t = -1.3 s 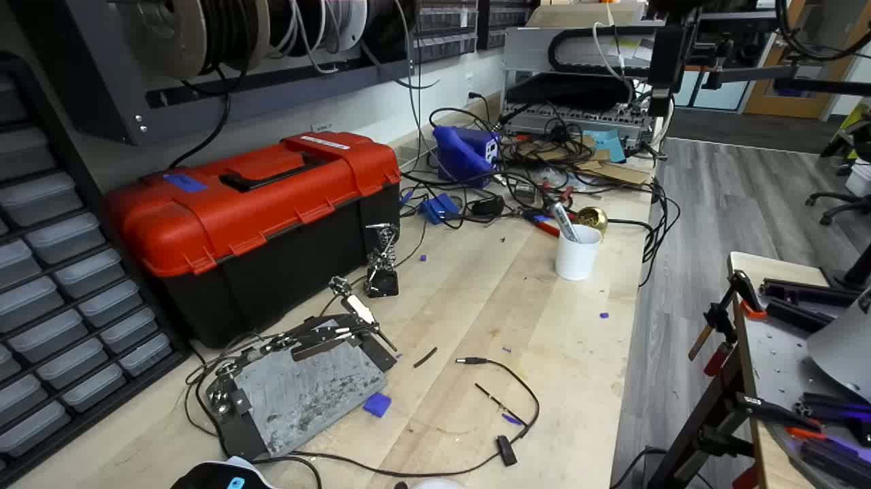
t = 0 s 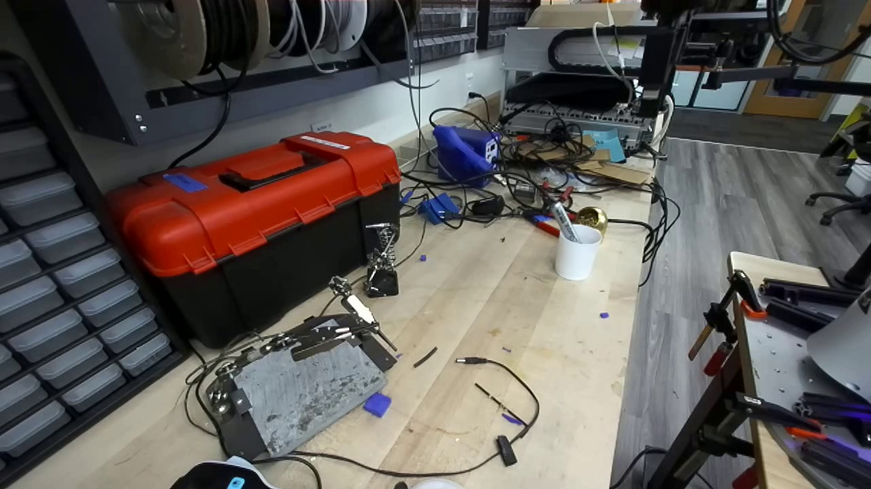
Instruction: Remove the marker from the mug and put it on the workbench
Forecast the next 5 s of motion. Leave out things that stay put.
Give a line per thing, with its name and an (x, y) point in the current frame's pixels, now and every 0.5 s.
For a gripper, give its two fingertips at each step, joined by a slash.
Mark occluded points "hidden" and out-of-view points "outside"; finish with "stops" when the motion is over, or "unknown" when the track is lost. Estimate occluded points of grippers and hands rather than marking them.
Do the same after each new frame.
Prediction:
gripper: (659, 94)/(647, 115) (625, 114)/(611, 135) (597, 133)/(581, 154) (586, 143)/(566, 166) (579, 160)/(558, 183) (569, 180)/(547, 202) (568, 193)/(546, 214) (570, 199)/(547, 221) (569, 206)/(549, 224) (563, 216)/(555, 223) (563, 216)/(559, 220)

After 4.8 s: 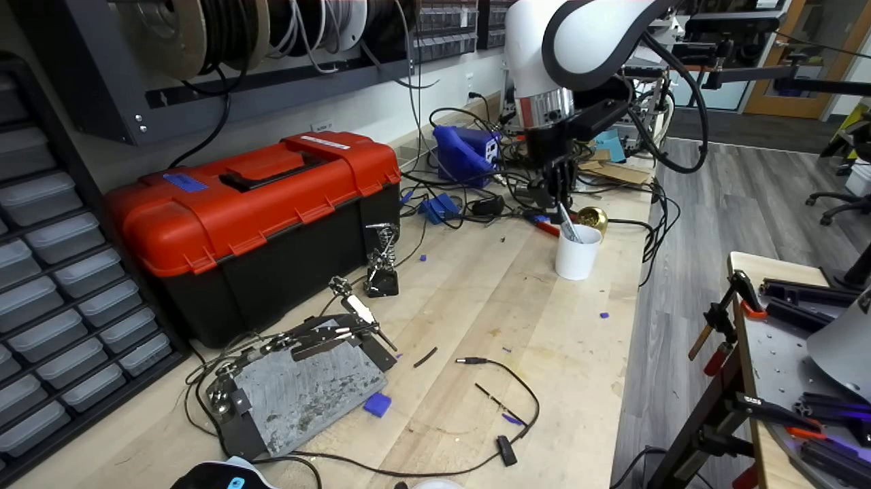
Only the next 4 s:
gray marker with black cap: (572, 235) (578, 222) (587, 190) (571, 177) (555, 164) (538, 169) (526, 214) (523, 265) (499, 312)
gripper: (562, 218)/(558, 221) (570, 208)/(566, 211) (578, 170)/(574, 173) (580, 113)/(577, 116) (550, 113)/(548, 117) (520, 148)/(518, 152) (506, 196)/(505, 201) (508, 246)/(507, 251) (509, 253)/(504, 271)

